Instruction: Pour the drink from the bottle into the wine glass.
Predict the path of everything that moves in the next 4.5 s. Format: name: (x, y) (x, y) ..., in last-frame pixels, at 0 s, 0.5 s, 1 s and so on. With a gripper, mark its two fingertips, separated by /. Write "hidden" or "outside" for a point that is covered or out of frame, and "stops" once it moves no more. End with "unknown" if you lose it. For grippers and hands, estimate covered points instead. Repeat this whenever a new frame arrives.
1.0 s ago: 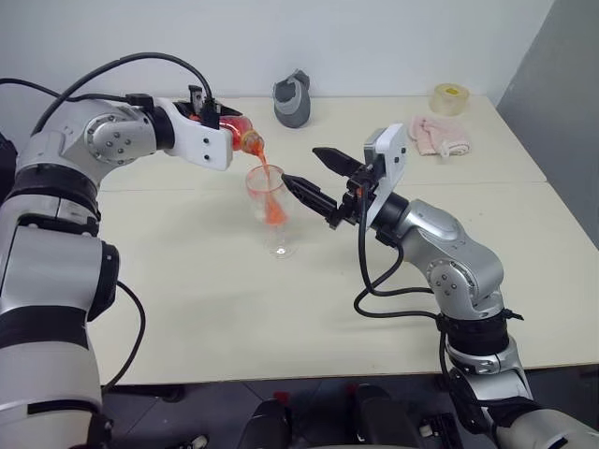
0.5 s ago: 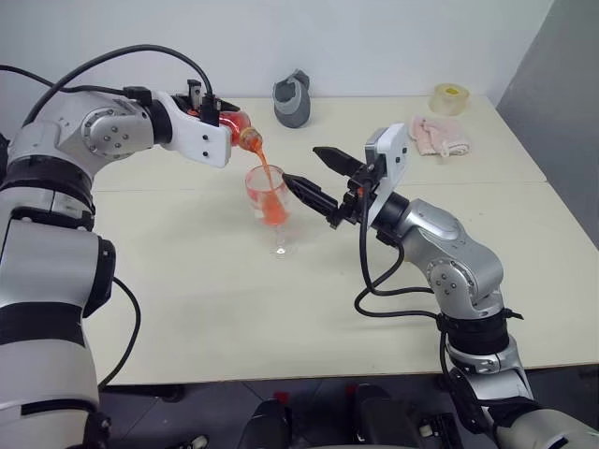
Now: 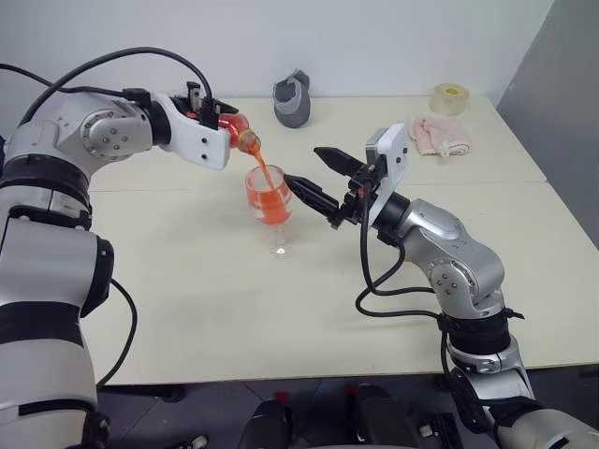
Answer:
clear plastic bottle of red drink: (219, 125) (220, 123) (221, 120) (194, 132) (159, 151) (143, 196) (148, 212) (153, 210) (161, 208) (166, 205)
left gripper: (239, 110)/(221, 137) (241, 107)/(223, 134) (242, 102)/(226, 130) (213, 117)/(190, 138) (174, 137)/(143, 149) (156, 181)/(124, 191) (162, 199)/(126, 208) (173, 199)/(124, 206) (179, 233)/(134, 239) (238, 239)/(178, 243)
right gripper: (284, 175)/(314, 149) (284, 175)/(314, 150) (285, 176)/(315, 150) (292, 200)/(318, 168) (300, 229)/(320, 190) (304, 259)/(320, 214) (306, 272)/(320, 225) (307, 268)/(321, 223) (340, 280)/(357, 239) (392, 236)/(430, 230)

